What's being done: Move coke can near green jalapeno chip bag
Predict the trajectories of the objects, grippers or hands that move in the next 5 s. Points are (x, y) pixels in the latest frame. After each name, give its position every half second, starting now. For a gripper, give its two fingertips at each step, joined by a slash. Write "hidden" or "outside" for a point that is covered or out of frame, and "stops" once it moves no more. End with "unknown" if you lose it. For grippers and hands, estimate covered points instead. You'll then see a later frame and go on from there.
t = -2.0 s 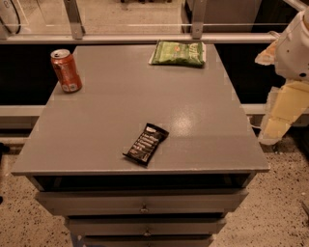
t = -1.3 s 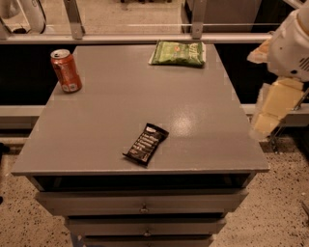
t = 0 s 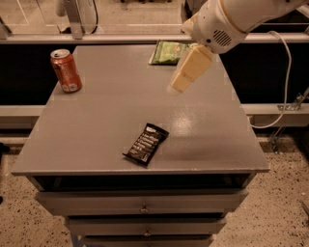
red coke can: (66, 71) (66, 71) (66, 71) (66, 71) (66, 71) (66, 71) (66, 71) (84, 65) (135, 65) (152, 67) (160, 65)
robot gripper: (171, 91)/(182, 28) (152, 83)/(172, 28) (115, 73)/(141, 28) (84, 66)/(113, 29) (67, 70)/(94, 38) (55, 73)/(76, 45) (49, 70)/(59, 52) (69, 62)/(78, 46) (121, 60)/(129, 46) (140, 62)/(148, 48) (149, 60)/(156, 46)

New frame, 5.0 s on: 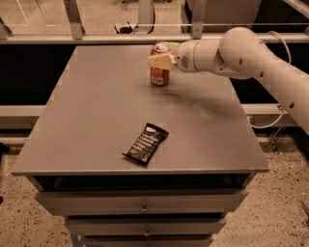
red coke can: (160, 65) (160, 65) (160, 65) (160, 65) (160, 65) (160, 65) (160, 65) (160, 65) (160, 65) (162, 62) (164, 59)
robot gripper: (149, 60)/(156, 46) (149, 60)/(156, 46) (149, 61)/(157, 46) (149, 63)/(159, 45) (148, 65)/(160, 44) (161, 53)/(194, 18) (165, 50)/(206, 10) (156, 65)/(194, 26) (149, 74)/(185, 37) (151, 67)/(177, 38) (152, 61)/(168, 39)

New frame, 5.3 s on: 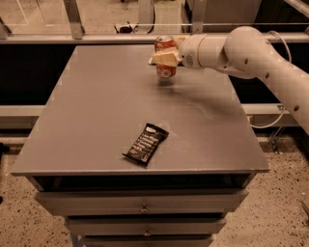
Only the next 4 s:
red coke can: (166, 57) (189, 38) (210, 35) (222, 41) (219, 47) (217, 50) (218, 52) stops
robot gripper: (153, 57)/(163, 40) (177, 39)/(189, 21) (197, 36)/(211, 18) (210, 41)/(224, 23) (207, 47)/(221, 30) (206, 50)/(219, 33) (206, 52)/(219, 36) (205, 57)/(232, 34) (205, 62)/(246, 31)

